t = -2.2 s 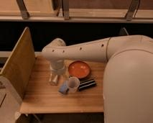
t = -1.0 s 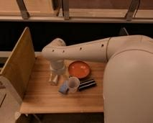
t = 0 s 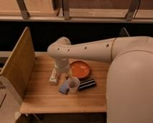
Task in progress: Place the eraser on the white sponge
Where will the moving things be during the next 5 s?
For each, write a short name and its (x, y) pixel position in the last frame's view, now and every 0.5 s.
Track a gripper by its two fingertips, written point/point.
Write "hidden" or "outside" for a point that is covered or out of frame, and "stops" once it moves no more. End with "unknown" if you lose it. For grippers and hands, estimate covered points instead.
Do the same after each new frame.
robot's right gripper: (57, 79)/(72, 78) (73, 72)/(86, 76) (77, 71)/(90, 76) (84, 74)/(96, 80) (89, 79)/(100, 86) (91, 81)/(101, 89) (91, 81)/(101, 88) (89, 80)/(99, 87) (88, 79)/(98, 86) (85, 79)/(95, 86) (85, 81)/(95, 87)

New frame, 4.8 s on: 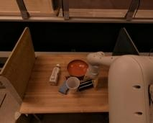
black eraser with white stripes: (87, 85) (87, 85) (90, 82) (94, 78) (93, 73) (90, 67) (86, 61) (80, 61) (76, 65) (72, 69) (69, 73)
robot's right gripper: (85, 80)/(95, 87) (87, 82)/(93, 86) (95, 82)/(95, 83) (100, 76)/(101, 76) (97, 67)/(98, 67) (93, 62)/(94, 62) (91, 58)/(92, 58) (81, 57)/(82, 58) (77, 65)/(78, 65) (77, 65)/(78, 65) (69, 62)/(70, 62)

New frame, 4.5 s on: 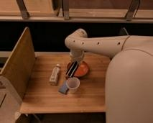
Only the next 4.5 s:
black eraser with white stripes: (72, 69) (69, 73) (66, 76) (63, 80) (63, 81) (61, 84) (61, 87) stops
robot's right gripper: (77, 65)/(78, 65) (69, 62)/(70, 62) (66, 68)/(67, 68) (67, 76)/(68, 76) (66, 77)/(67, 77) (65, 81)/(66, 81) (64, 85)/(65, 85) (61, 84)/(69, 85) (57, 83)/(72, 84) (56, 82)/(71, 83)

